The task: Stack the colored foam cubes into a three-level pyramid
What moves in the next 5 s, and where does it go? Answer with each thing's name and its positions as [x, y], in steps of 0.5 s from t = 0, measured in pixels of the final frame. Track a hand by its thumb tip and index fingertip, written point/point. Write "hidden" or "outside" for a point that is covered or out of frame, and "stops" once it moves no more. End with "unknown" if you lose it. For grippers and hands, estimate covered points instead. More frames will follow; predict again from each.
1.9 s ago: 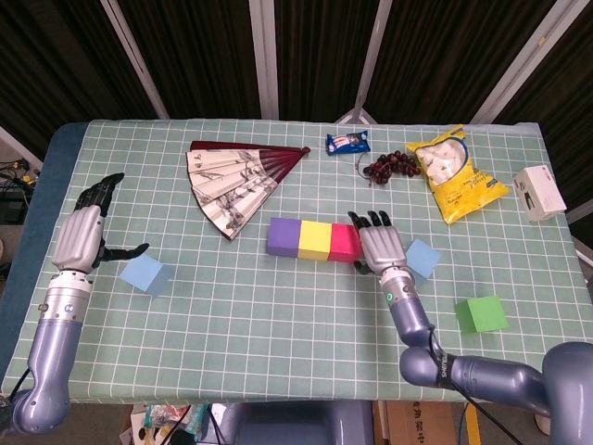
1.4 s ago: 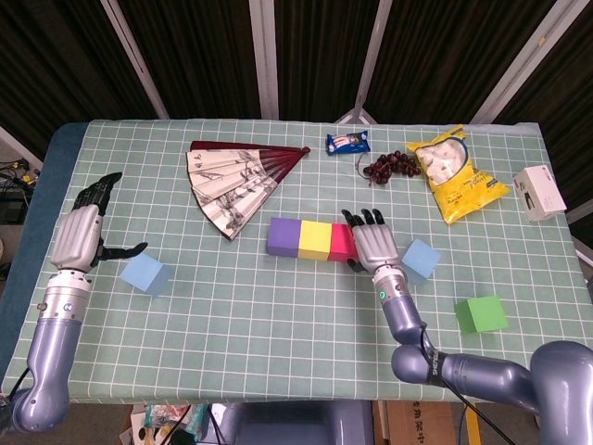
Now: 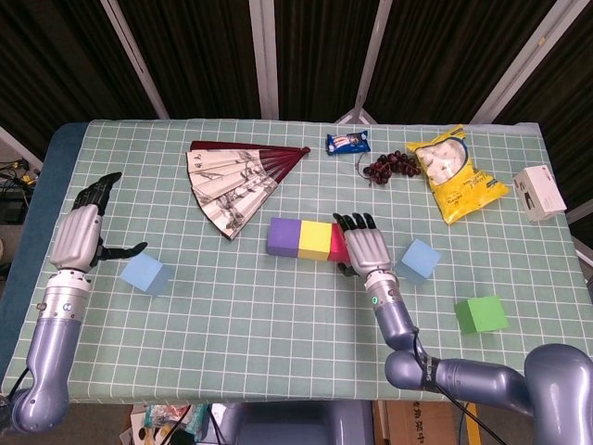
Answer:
right robot hand: [339, 264]/[335, 214] [332, 260]/[327, 210] [325, 258]/[322, 207] [323, 255]/[319, 205] [324, 256]/[321, 206] [332, 261]/[329, 210] [361, 266]/[359, 213] [380, 277]/[378, 224] [375, 282]/[372, 231] [371, 283]/[368, 232] [364, 282]/[361, 232]

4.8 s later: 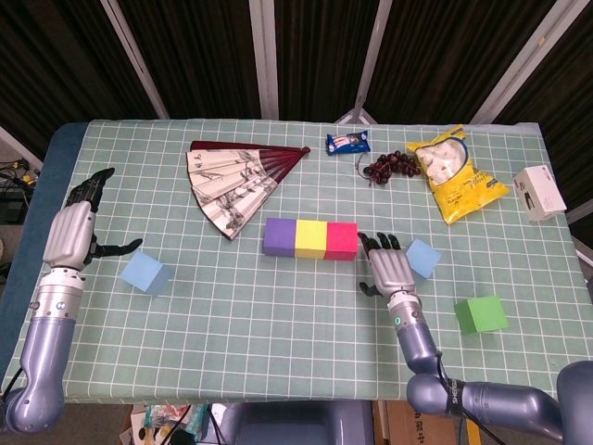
light blue foam cube: [418, 261] [418, 261] [418, 261] [418, 261] [423, 258] [425, 255] [423, 255] [424, 253] [425, 251] [425, 250] [425, 245]
right robot hand: [361, 283]/[359, 233] [368, 279]/[366, 229] [395, 273]/[397, 221] [414, 274]/[419, 224] [427, 270]/[433, 221] [432, 267]/[436, 218] [429, 269]/[434, 220] [431, 266]/[438, 218] [430, 264]/[437, 216] [425, 263]/[430, 216] [426, 258]/[428, 214]

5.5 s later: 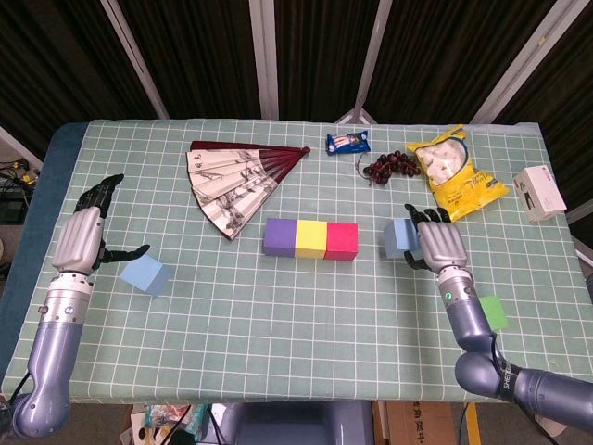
light blue foam cube: [403, 238] [366, 225] [347, 228] [342, 225] [340, 224] [335, 229] [335, 231] [334, 231] stops
left robot hand: [149, 246]/[123, 175] [146, 242]/[118, 172] stops
right robot hand: [407, 252]/[406, 205] [369, 241]/[364, 191] [347, 244]/[345, 193] [341, 241]/[343, 190] [339, 239]/[344, 189] [334, 245]/[338, 195] [333, 247]/[338, 197] [330, 247]/[335, 197] stops

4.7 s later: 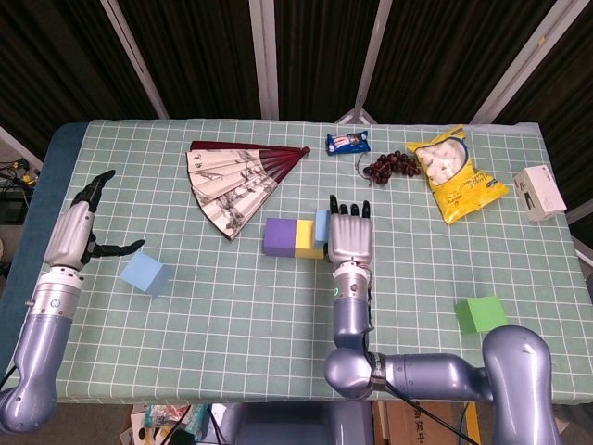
left robot hand: [144, 241]/[114, 171] [144, 241]/[114, 171] [144, 241]/[115, 172] [145, 241]/[115, 172] [144, 242]/[115, 172] [144, 242]/[115, 172] [143, 241]/[114, 172] [144, 243]/[116, 173] [151, 251]/[127, 180] [159, 265]/[148, 196] [143, 285]/[159, 221]
right robot hand: [327, 244]/[333, 196] [326, 245]/[333, 197] [326, 244]/[332, 196] [327, 243]/[334, 195] [328, 244]/[334, 197] [327, 246]/[332, 199] [325, 250]/[329, 202] [349, 251]/[352, 198] [413, 252]/[421, 198] [466, 265]/[481, 211] [473, 268]/[490, 214]

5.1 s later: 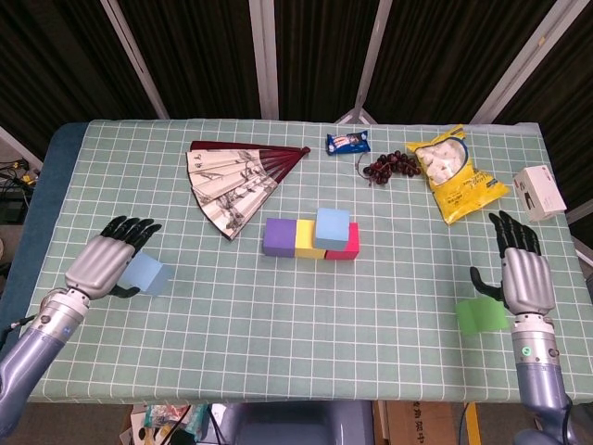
light blue foam cube: [146, 274] [146, 274] [147, 274] [147, 275] [146, 276] [156, 268] [186, 236] [243, 223] [272, 225] [285, 223] [295, 226]
left robot hand: [139, 289]/[161, 226] [111, 294]/[143, 238] [125, 293]/[155, 239] [135, 292]/[163, 238] [135, 290]/[162, 234] [145, 281]/[171, 224] [176, 251]/[198, 188] [237, 238]/[252, 173] [268, 239]/[281, 176] [281, 237]/[292, 173] [291, 239]/[301, 176]

